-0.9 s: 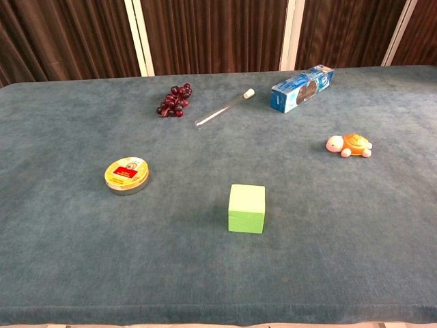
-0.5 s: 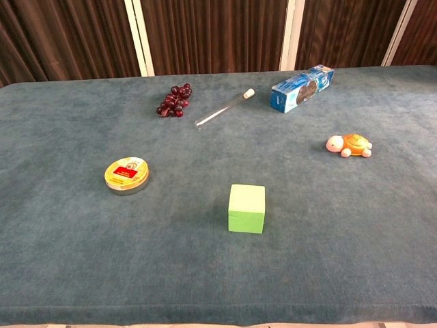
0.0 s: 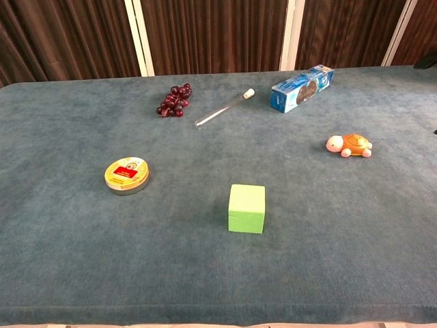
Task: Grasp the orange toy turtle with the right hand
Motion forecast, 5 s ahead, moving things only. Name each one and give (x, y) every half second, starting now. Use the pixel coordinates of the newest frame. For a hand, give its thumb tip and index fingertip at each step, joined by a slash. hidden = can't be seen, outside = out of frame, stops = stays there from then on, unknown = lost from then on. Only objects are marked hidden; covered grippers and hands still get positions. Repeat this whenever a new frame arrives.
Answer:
right hand: (435, 132)/(414, 67) (393, 143)/(378, 102) (366, 150)/(357, 123) (353, 151)/(349, 133) (354, 143)/(351, 132) (355, 141)/(352, 132) (361, 154)/(351, 108) (359, 161)/(348, 117) (349, 156)/(346, 134) (347, 155)/(352, 139) (353, 153)/(349, 137)

